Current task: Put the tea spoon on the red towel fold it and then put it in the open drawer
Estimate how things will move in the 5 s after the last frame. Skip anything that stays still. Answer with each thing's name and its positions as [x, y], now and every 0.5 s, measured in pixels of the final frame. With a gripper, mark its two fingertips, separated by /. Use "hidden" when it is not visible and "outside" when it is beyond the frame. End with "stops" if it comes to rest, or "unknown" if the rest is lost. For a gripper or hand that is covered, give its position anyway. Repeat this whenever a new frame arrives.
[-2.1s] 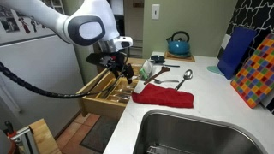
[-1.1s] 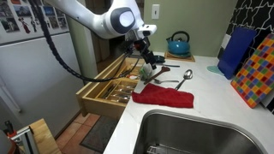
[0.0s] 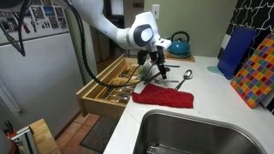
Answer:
small metal teaspoon: [166, 81] [166, 81] [166, 81] [167, 80] [168, 80] [165, 89] [160, 97] [160, 99] [160, 99] [160, 97] [162, 93]
red towel: [163, 97] [163, 97] [163, 97] [163, 97] [163, 97] [163, 97] [163, 97] [163, 97] [163, 97] [164, 95] [166, 91]
gripper: [165, 78]/[162, 71] [166, 82]/[162, 75] [166, 82]/[164, 78] [167, 81]/[166, 80] [168, 78]/[168, 77] [166, 90]/[166, 89] [159, 97]/[159, 95] [154, 89]/[155, 84] [154, 90]/[154, 84] [156, 86]/[156, 85] [162, 77]/[162, 76]

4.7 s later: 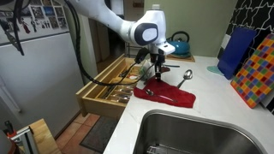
red towel: [165, 94] [167, 89] [168, 91] [162, 94] [162, 93] stops
gripper: [159, 81]/[159, 81] [163, 76]/[163, 75] [161, 84]/[161, 84] [153, 91]/[153, 90] [152, 91]/[154, 87] [149, 93]/[154, 89] [151, 98]/[155, 95] [161, 85]/[163, 81] [160, 83]/[162, 76] [157, 83]/[160, 76] [158, 83]/[160, 77]

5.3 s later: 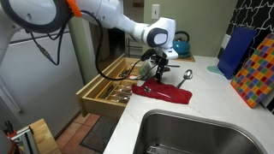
red towel: [162, 92] [162, 91] [162, 90] [161, 92] [159, 96] stops
gripper: [158, 83]/[160, 80] [159, 82]/[159, 81] [160, 79]/[160, 79] [156, 84]/[156, 83] [148, 92]/[148, 92] [143, 95]/[148, 95] [136, 95]/[146, 98] [138, 93]/[148, 95] [148, 85]/[155, 83] [148, 93]/[152, 88] [150, 97]/[152, 90]

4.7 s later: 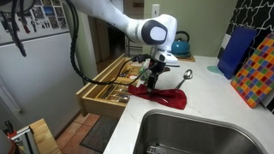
small metal teaspoon: [155, 97] [155, 97] [155, 96] [156, 94] [155, 85] [149, 77] [143, 68] [130, 68] [116, 70] [101, 72] [107, 82]
red towel: [159, 97] [159, 97] [158, 98] [159, 96] [157, 90] [152, 81] [146, 72] [132, 72] [117, 73] [101, 75] [107, 84]
gripper: [149, 96]/[152, 89] [149, 98]/[152, 91] [150, 98]/[151, 94] [151, 96]/[151, 95] [152, 84]/[152, 83] [143, 73]/[144, 72] [138, 70]/[138, 69] [138, 70]/[138, 69] [117, 67]/[117, 66] [97, 72]/[97, 72] [102, 82]/[103, 81]

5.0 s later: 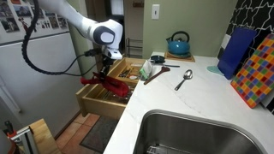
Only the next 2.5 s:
small metal teaspoon: [107, 82] [116, 87] [122, 91] hidden hidden hidden
red towel: [107, 84] [114, 88] [119, 92] [120, 94] stops
gripper: [102, 82]/[103, 81] [111, 89]/[111, 88] [118, 90]/[118, 89] [119, 93]/[120, 92] [119, 93]/[121, 89] [118, 85]/[121, 78]

